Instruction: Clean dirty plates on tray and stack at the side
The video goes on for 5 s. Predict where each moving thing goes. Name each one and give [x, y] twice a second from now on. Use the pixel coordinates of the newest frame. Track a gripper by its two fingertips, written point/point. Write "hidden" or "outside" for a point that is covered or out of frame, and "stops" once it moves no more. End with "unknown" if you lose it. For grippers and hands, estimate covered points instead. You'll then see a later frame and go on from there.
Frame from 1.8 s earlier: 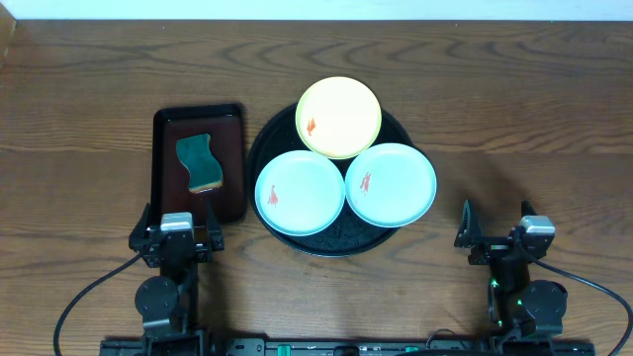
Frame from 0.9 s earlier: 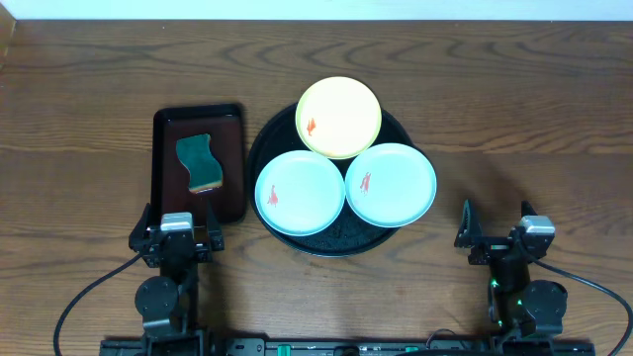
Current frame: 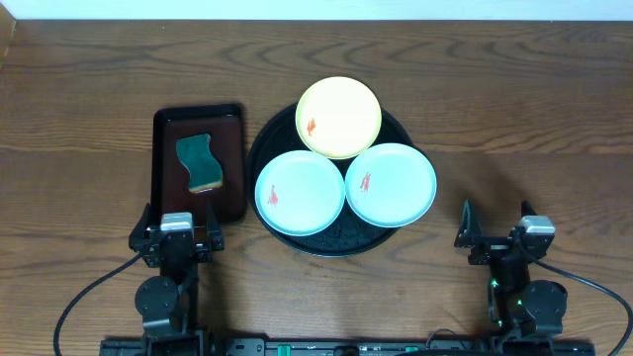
green sponge: [199, 162] [199, 162] [199, 162] [199, 162] [199, 162] [199, 162] [199, 162] [199, 162] [199, 162] [195, 153] [188, 138]
robot's left gripper: [152, 205]/[207, 203] [153, 204]/[208, 203] [208, 188]/[261, 216] [181, 155]/[237, 175] [164, 119]/[216, 122] [162, 133]/[209, 123] [171, 167]/[211, 147] [173, 167]/[213, 148] [183, 169]/[213, 156] [193, 163]/[207, 157] [188, 145]/[196, 143]

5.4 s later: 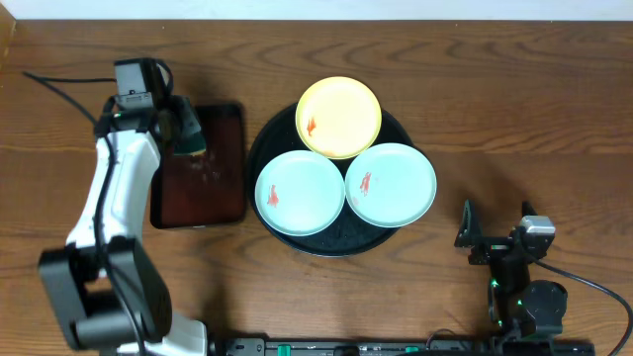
green sponge: [183, 127] [195, 150] [193, 139] [186, 123] [187, 132] [188, 137] [188, 140] stops
robot's left gripper: [179, 123]/[186, 120] [188, 137]/[195, 134] [190, 138]/[197, 136] [195, 149]/[201, 147] [180, 124]/[187, 121] [182, 133]/[189, 131] [183, 137]/[190, 134] stops
robot's right gripper: [468, 201]/[522, 202] [469, 201]/[522, 202] [472, 197]/[526, 197] [463, 194]/[520, 182] [441, 116]/[492, 88] [389, 86]/[417, 82] [376, 119]/[393, 120] [371, 116]/[381, 117] [368, 120]/[378, 121] [353, 125]/[372, 123] [324, 172]/[339, 166]

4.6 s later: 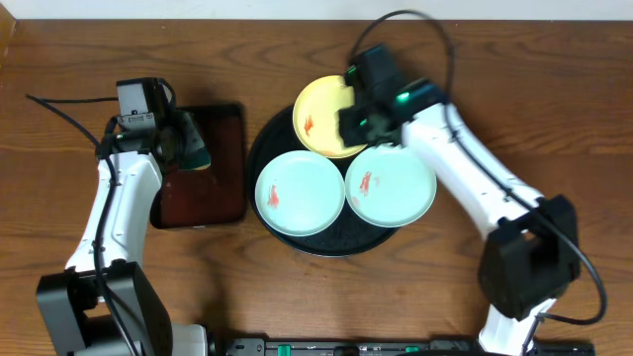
green sponge: [189, 140] [189, 142] [190, 144] [212, 149] [270, 173] [289, 179] [293, 178] [293, 178] [286, 181] [270, 181] [274, 168]
yellow plate: [335, 117] [335, 117] [335, 117] [336, 117] [339, 117] [341, 117] stops
light blue plate: [391, 185] [391, 185] [391, 185] [390, 186] [389, 188] [388, 190] [388, 191] [388, 192] [387, 193] [382, 203] [384, 200]
robot's left gripper: [184, 137]/[191, 134] [184, 141]/[191, 138] [187, 141]/[194, 138] [212, 145]/[219, 142] [281, 174]/[287, 171] [287, 181]/[297, 177] [280, 183]/[302, 175] [281, 182]/[300, 176] [288, 183]/[291, 182] [261, 186]/[264, 185] [274, 170]/[277, 169]
robot's right gripper: [336, 136]/[355, 132] [326, 174]/[341, 168] [336, 172]/[337, 172] [337, 172]/[337, 172] [336, 172]/[336, 172] [337, 173]/[337, 173] [337, 173]/[337, 173] stops

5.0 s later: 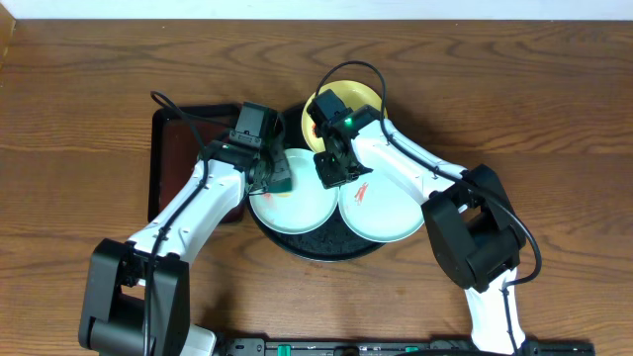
green sponge: [274, 168] [291, 189] [273, 179] [277, 176] [281, 174] [278, 171] [270, 170] [282, 171] [278, 181] [255, 160] [231, 137]
robot's left gripper: [274, 170]/[277, 169] [288, 192]/[291, 191] [263, 181]/[266, 181] [256, 161]/[259, 161] [282, 159]/[285, 159] [271, 174]/[273, 175] [256, 167]/[260, 167] [284, 180]/[287, 180] [273, 184]/[276, 184] [245, 155]/[248, 155] [212, 143]/[215, 142]

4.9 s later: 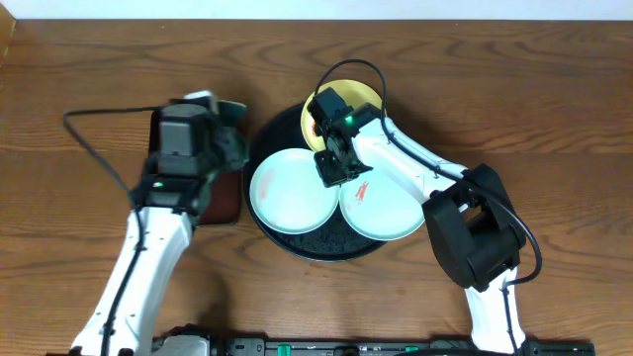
green sponge: [226, 133] [251, 153] [265, 165] [279, 168] [284, 172] [272, 169] [254, 143] [221, 120] [181, 138] [183, 145] [184, 151]
yellow plate: [344, 121] [344, 121] [344, 121] [344, 121] [346, 122] [352, 124] stops
light blue plate: [294, 191] [294, 191] [294, 191] [294, 191] [293, 189] [290, 185] [289, 181] [292, 187] [294, 174] [293, 144] [292, 114]
light blue plate: [385, 198] [385, 198] [385, 198] [385, 198] [383, 201] [378, 207] [374, 213] [381, 208] stops
robot's left gripper: [221, 137]/[224, 136] [241, 156]/[244, 155] [265, 167]/[267, 166] [269, 166]/[271, 165] [280, 181]/[282, 180] [261, 169]/[264, 169] [249, 143]/[252, 143] [227, 124]/[230, 124] [166, 144]/[169, 142] [170, 148]/[173, 146] [177, 155]/[180, 153]
robot's right gripper: [337, 175]/[337, 175] [334, 166]/[335, 165] [334, 172]/[339, 170] [333, 174]/[333, 174] [333, 174]/[333, 174] [331, 175]/[331, 175] [332, 175]/[332, 175] [333, 175]/[333, 175] [334, 147]/[334, 147] [350, 97]/[350, 97] [309, 86]/[309, 86]

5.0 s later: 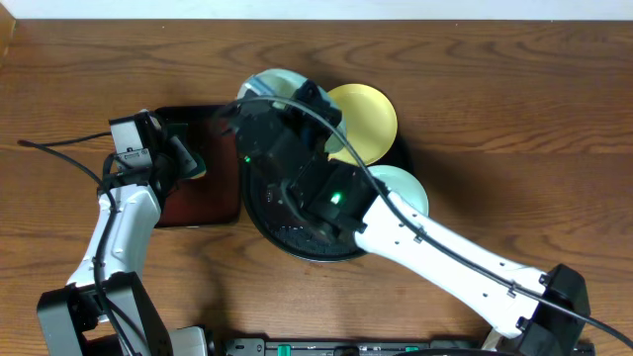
green sponge: [184, 151] [184, 151] [184, 151] [184, 151] [184, 151] [184, 151] [184, 151] [184, 151] [184, 151] [206, 145] [227, 139]
yellow plate: [354, 126] [354, 126] [354, 126] [354, 126] [354, 126] [354, 126] [353, 126] [337, 132] [306, 146] stops
light blue plate: [292, 114] [325, 100] [359, 86] [451, 86] [448, 118] stops
robot's left gripper: [177, 155]/[180, 153] [177, 155]/[180, 154] [178, 156]/[181, 154] [178, 156]/[181, 154] [178, 156]/[181, 154] [178, 156]/[181, 154] [178, 156]/[181, 155] [178, 156]/[181, 155] [178, 156]/[181, 155] [184, 150]/[187, 148] [240, 138]/[243, 137]
robot's right gripper: [309, 86]/[309, 86] [315, 87]/[315, 87] [418, 69]/[418, 69] [499, 98]/[499, 98] [466, 112]/[488, 119] [371, 107]/[399, 106] [386, 118]/[401, 118] [390, 120]/[390, 120] [342, 138]/[342, 138] [331, 149]/[342, 147] [333, 154]/[350, 153]

